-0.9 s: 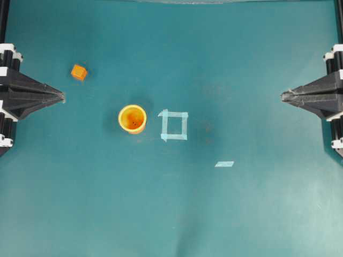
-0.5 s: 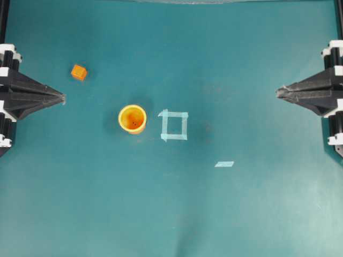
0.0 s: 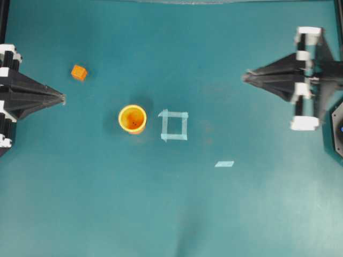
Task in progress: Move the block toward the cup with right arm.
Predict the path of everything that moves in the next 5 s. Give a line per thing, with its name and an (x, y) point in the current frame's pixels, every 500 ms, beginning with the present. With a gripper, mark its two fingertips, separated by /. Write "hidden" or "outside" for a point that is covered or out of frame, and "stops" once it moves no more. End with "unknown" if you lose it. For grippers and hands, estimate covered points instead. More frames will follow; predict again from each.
robot's right gripper: (249, 87)/(250, 74) (190, 94)/(193, 64) (127, 104)/(132, 65) (90, 105)/(100, 67) (71, 104)/(83, 71) (65, 100)/(77, 67) (65, 92)/(78, 62) (64, 87)/(77, 59) (67, 85)/(79, 57) (67, 82)/(80, 55) (69, 85)/(81, 58)

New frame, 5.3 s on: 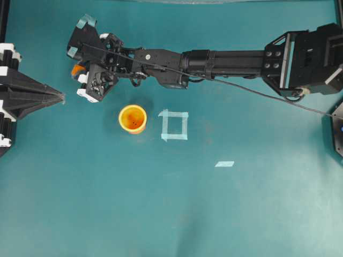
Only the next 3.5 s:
orange block: (79, 72) (79, 75) (73, 87) (87, 95) (106, 96) (114, 102) (122, 108) (127, 112)
robot's right gripper: (69, 84)/(79, 62) (71, 88)/(80, 68) (63, 106)/(71, 82) (80, 110)/(88, 85) (106, 111)/(113, 86) (124, 125)/(130, 99) (121, 128)/(126, 102) (120, 128)/(125, 102)

